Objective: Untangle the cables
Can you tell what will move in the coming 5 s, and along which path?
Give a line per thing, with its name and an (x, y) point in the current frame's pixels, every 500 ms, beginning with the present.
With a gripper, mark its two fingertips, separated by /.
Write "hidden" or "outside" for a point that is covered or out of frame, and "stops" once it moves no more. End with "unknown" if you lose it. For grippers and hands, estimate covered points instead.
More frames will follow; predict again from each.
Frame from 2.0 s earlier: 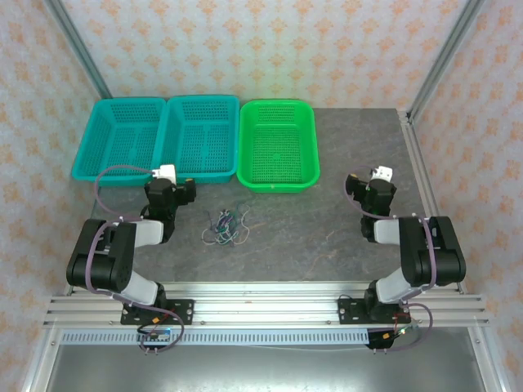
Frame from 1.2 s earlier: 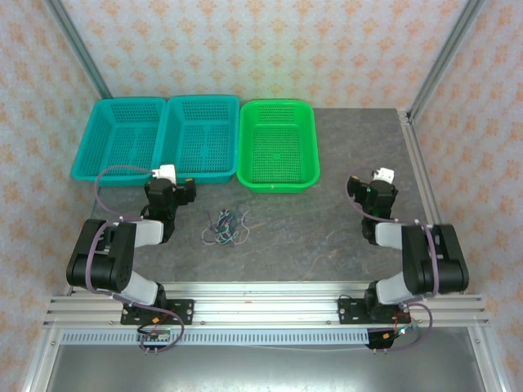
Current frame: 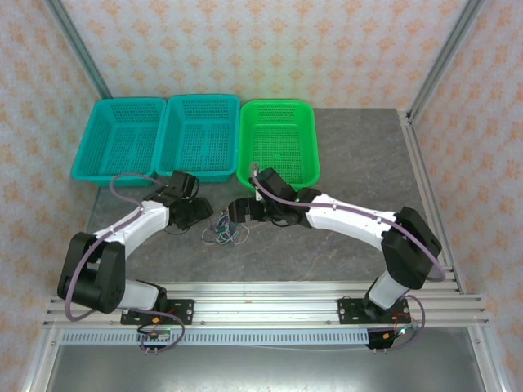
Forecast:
black cable: (220, 224) (220, 224) (217, 221) (222, 217) (229, 223) (222, 223) (220, 227) (231, 237) (240, 241) (255, 239) (261, 236)
blue cable: (226, 225) (226, 225) hidden hidden (240, 225) (240, 227) (253, 232) (276, 234) (287, 227) (292, 224) (294, 222)
blue cable: (226, 228) (226, 228) hidden hidden (242, 226) hidden hidden (277, 234) (288, 224) (293, 222) (295, 220)
white cable: (226, 230) (226, 230) (224, 230) (230, 229) (236, 236) (236, 240) (245, 242) (262, 238) (270, 225) (274, 220) (279, 217)
green cable: (230, 225) (230, 225) (227, 229) (241, 225) (252, 227) (254, 233) (265, 241) (286, 241) (298, 229) (300, 224) (301, 224)
robot's left gripper: (194, 219)/(207, 212) (205, 213)/(210, 210) (202, 198)/(202, 198) (161, 190)/(162, 190) (176, 200)/(176, 200) (182, 196)/(182, 196) (159, 208)/(159, 208) (190, 215)/(200, 211) (220, 201)/(234, 204) (250, 226)/(263, 234) (273, 213)/(274, 214)
robot's right gripper: (233, 213)/(258, 210) (232, 213)/(258, 210) (215, 222)/(237, 216) (259, 223)/(263, 223) (276, 228)/(290, 229) (215, 214)/(232, 202) (256, 221)/(259, 220) (266, 216)/(267, 216) (282, 201)/(282, 200) (286, 195)/(286, 194) (282, 196)/(282, 195)

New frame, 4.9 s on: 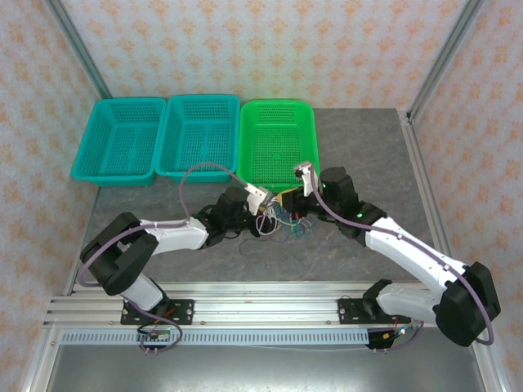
black cable: (261, 239) (260, 222) (216, 227) (211, 197) (202, 135) (161, 109) (136, 138) (133, 148) (142, 149) (141, 145) (141, 145)
blue cable: (291, 223) (306, 216) (346, 227) (325, 229) (309, 226) (309, 225) (310, 226) stops
blue cable: (292, 220) (306, 218) (347, 230) (326, 231) (310, 229) (310, 227) (312, 228) stops
white cable: (275, 219) (295, 211) (340, 219) (320, 223) (304, 222) (302, 222) (304, 224) stops
green cable: (298, 224) (310, 226) (345, 238) (326, 241) (312, 238) (312, 235) (314, 237) (313, 241) stops
robot's left gripper: (271, 214)/(279, 220) (227, 201)/(228, 201) (181, 205)/(182, 205) (204, 188)/(205, 187) (186, 94)/(186, 94) (120, 52)/(121, 52) (111, 137)/(125, 125) (108, 119)/(120, 107) (116, 150)/(130, 138) (119, 156)/(122, 137) (132, 153)/(132, 125)
robot's right gripper: (280, 196)/(280, 195) (314, 198)/(315, 198) (373, 215)/(373, 215) (325, 215)/(326, 215) (316, 212)/(317, 213) (317, 211)/(317, 211) (321, 213)/(321, 213) stops

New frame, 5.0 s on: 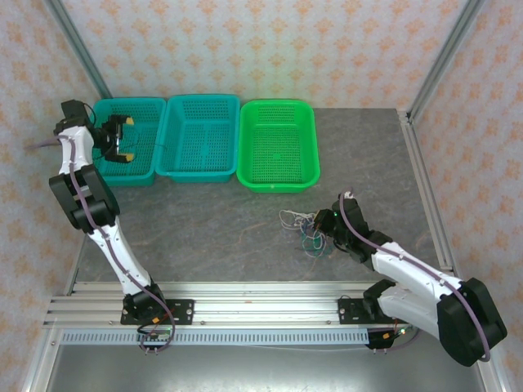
black cable: (141, 145) (141, 144) (142, 142) (185, 147) (221, 143) (242, 125) (263, 108) (278, 131) (285, 163) stops
robot's left gripper: (132, 153)/(132, 126) (134, 119)/(139, 111) (124, 130)/(134, 118) (166, 131)/(166, 131) (215, 134)/(215, 134) (211, 132)/(212, 133) (218, 132)/(232, 139) (199, 125)/(218, 129) (230, 156)/(248, 158) (278, 224)/(290, 224) (288, 221)/(295, 222)
robot's right gripper: (319, 215)/(319, 215) (319, 215)/(319, 215) (316, 218)/(323, 222) (303, 166)/(326, 165) (225, 154)/(237, 134) (215, 129)/(215, 129) (279, 51)/(279, 51) (289, 133)/(290, 133) (313, 135)/(334, 142) (318, 215)/(336, 226) (306, 222)/(322, 231)

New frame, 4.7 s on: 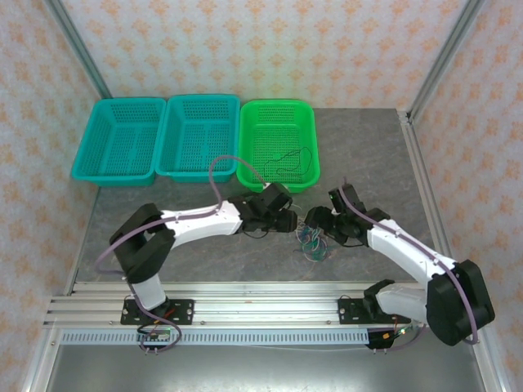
blue cable: (310, 235) (310, 232) (310, 229) (305, 224) (301, 225) (285, 217) (281, 219) (279, 224) (280, 218) (293, 169) (300, 74)
blue cable: (311, 238) (315, 238) (319, 238) (327, 232) hidden hidden hidden hidden (352, 226) (347, 224) (347, 224)
white cable: (300, 227) (299, 230) (299, 234) (308, 237) (298, 238) (304, 232) (318, 226) (335, 220) (346, 215) (340, 214) (340, 214)
green cable: (314, 244) (319, 244) (324, 243) (334, 235) (327, 239) (330, 241) (339, 239) (348, 238) stops
robot's left gripper: (281, 221)/(293, 222) (291, 224)/(294, 224) (288, 203)/(288, 203) (263, 207)/(263, 207) (267, 212)/(267, 212) (249, 201)/(249, 201) (222, 209)/(223, 209) (199, 218)/(199, 218) (223, 202)/(223, 202) (267, 109)/(267, 109) (268, 7)/(268, 7)
robot's right gripper: (310, 221)/(327, 231) (306, 223)/(321, 231) (333, 235)/(334, 236) (363, 222)/(369, 230) (292, 221)/(311, 219) (309, 219)/(319, 220) (353, 221)/(357, 225) (381, 228)/(384, 235) (347, 208)/(358, 222) (348, 193)/(363, 211) (347, 191)/(361, 209)

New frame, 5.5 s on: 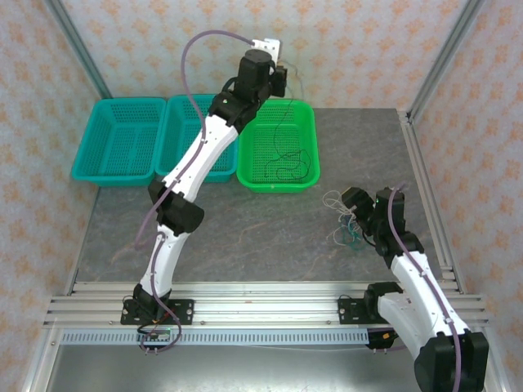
blue cable: (288, 118) (284, 144) stops
blue cable: (347, 224) (347, 224) (347, 224) (336, 226) (292, 235) (287, 236) (286, 236) (286, 236) (279, 233) (252, 223) (252, 222)
white cable: (340, 214) (340, 214) (340, 214) (330, 213) (286, 229) (284, 233) (283, 234) (282, 234) (275, 232) (250, 223) (257, 224)
green cable: (351, 235) (351, 235) (351, 234) (336, 237) (298, 249) (297, 248) (296, 248) (296, 248) (289, 244) (264, 228) (272, 230)
robot's left gripper: (275, 66)/(275, 66) (266, 115)/(268, 115) (248, 99)/(278, 100) (243, 148)/(267, 150) (232, 194)/(249, 193) (265, 229)/(270, 228) (277, 239)/(282, 238) (284, 239)/(284, 239) (276, 232)/(276, 232) (249, 221)/(249, 221) (247, 223)/(247, 223)
robot's right gripper: (348, 194)/(361, 212) (347, 195)/(361, 213) (350, 206)/(366, 224) (331, 221)/(331, 221) (272, 233)/(283, 236) (306, 208)/(323, 215) (309, 208)/(326, 216) (299, 218)/(317, 226) (308, 234)/(308, 234) (316, 218)/(325, 224) (257, 235)/(274, 222)

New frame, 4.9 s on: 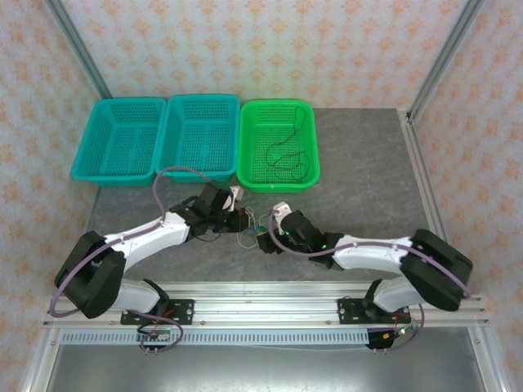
blue cable: (252, 223) (255, 218) (259, 213) (249, 210) (235, 207) (264, 133) (273, 118) (271, 128) stops
white cable: (251, 225) (284, 218) (317, 210) (328, 206) (333, 203) (333, 203) (328, 206) (307, 215) (259, 231) stops
green cable: (265, 232) (300, 223) (335, 214) (336, 219) (330, 226) (329, 225) (325, 229) (310, 240) (274, 254) stops
robot's left gripper: (248, 222)/(248, 222) (236, 219)/(236, 219) (212, 218)/(212, 218) (208, 222)/(208, 222) (223, 182)/(223, 182) (237, 73)/(237, 73) (258, 105)/(277, 100) (236, 112)/(259, 110) (231, 186)/(253, 188) (232, 216)/(245, 216) (251, 215)/(262, 216)
robot's right gripper: (261, 234)/(278, 225) (264, 220)/(264, 219) (328, 209)/(328, 209) (363, 219)/(363, 219) (337, 217)/(337, 217) (337, 216)/(337, 216) (335, 218)/(335, 218) (312, 228)/(312, 228) (265, 243)/(271, 244) (271, 222)/(285, 220) (292, 216)/(309, 219)

